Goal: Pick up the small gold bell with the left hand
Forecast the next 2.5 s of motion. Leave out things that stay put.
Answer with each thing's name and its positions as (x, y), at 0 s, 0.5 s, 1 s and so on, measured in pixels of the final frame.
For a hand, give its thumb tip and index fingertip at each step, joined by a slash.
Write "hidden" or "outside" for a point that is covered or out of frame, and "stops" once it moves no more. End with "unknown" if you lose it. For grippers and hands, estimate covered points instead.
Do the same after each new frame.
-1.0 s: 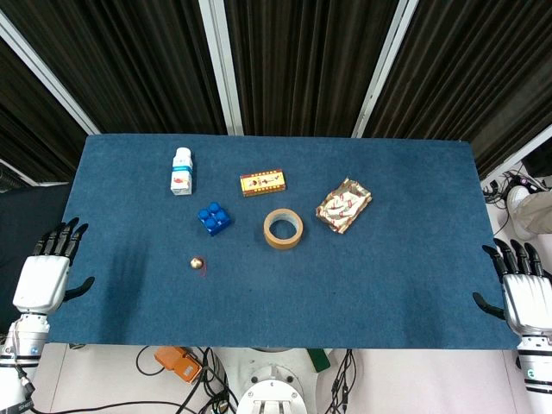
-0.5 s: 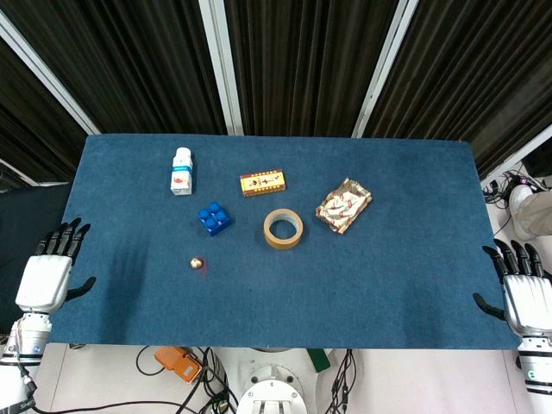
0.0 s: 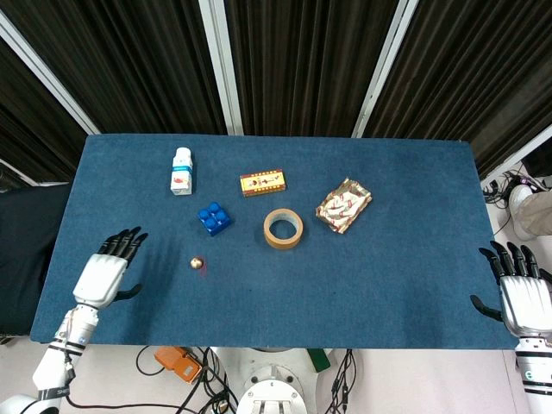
left hand: (141, 285)/(147, 234) (179, 282)/(191, 244) (186, 281)/(195, 254) (193, 276)/(201, 257) (192, 275)/(200, 258) (192, 268)/(199, 253)

